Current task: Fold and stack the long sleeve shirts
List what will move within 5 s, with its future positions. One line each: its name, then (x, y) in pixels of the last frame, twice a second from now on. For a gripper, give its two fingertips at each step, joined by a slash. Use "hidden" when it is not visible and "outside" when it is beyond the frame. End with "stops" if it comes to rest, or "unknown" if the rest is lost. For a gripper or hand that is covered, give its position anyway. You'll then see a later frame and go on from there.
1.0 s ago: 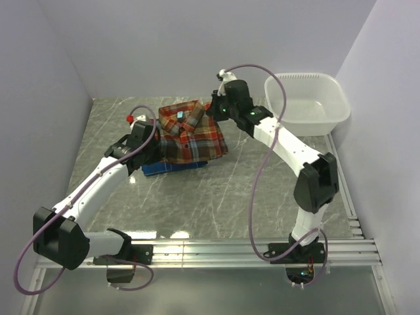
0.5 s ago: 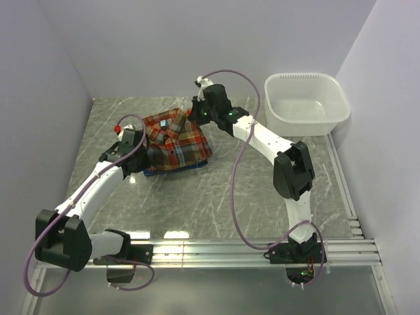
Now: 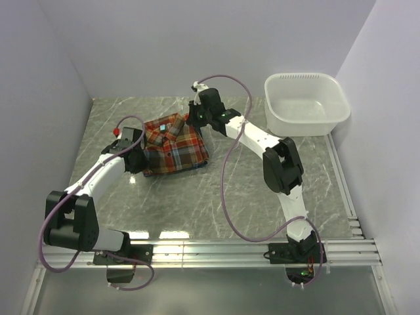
red plaid shirt: (174, 145) (172, 147) (172, 148) (172, 147) (172, 146) (171, 146) (152, 133) (132, 121) (120, 111) (118, 111) (117, 110)
blue folded shirt: (173, 152) (173, 152) (173, 152) (173, 151) (173, 150) (173, 150) (154, 137) (134, 124) (122, 115) stops
robot's left gripper: (143, 169)/(145, 168) (134, 159)/(148, 151) (140, 157)/(150, 148) (133, 149)/(146, 131) (161, 175)/(169, 158) (168, 177)/(176, 159) (173, 164)/(177, 153) (139, 146)/(141, 136) (111, 138)/(116, 122) (90, 122)/(103, 104) (71, 128)/(98, 116)
robot's right gripper: (188, 122)/(188, 122) (185, 114)/(196, 112) (184, 127)/(189, 127) (199, 121)/(212, 123) (229, 137)/(244, 136) (243, 148)/(258, 147) (243, 151)/(257, 150) (242, 154)/(256, 153) (241, 156)/(256, 155) (261, 144)/(280, 147) (300, 144)/(322, 152)

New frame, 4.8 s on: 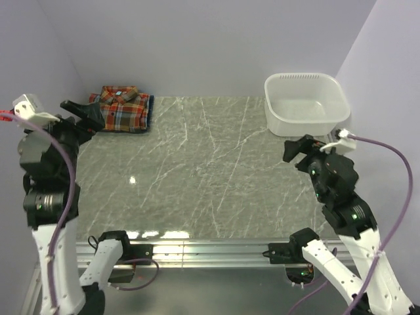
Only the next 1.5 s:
robot's left gripper: (73, 116)/(97, 102) (47, 167)/(72, 150) (66, 183)/(85, 165) (70, 185)/(87, 165)
robot's right gripper: (287, 141)/(309, 148) (309, 158)/(331, 166) (307, 161)/(329, 169) (306, 161)/(329, 168)

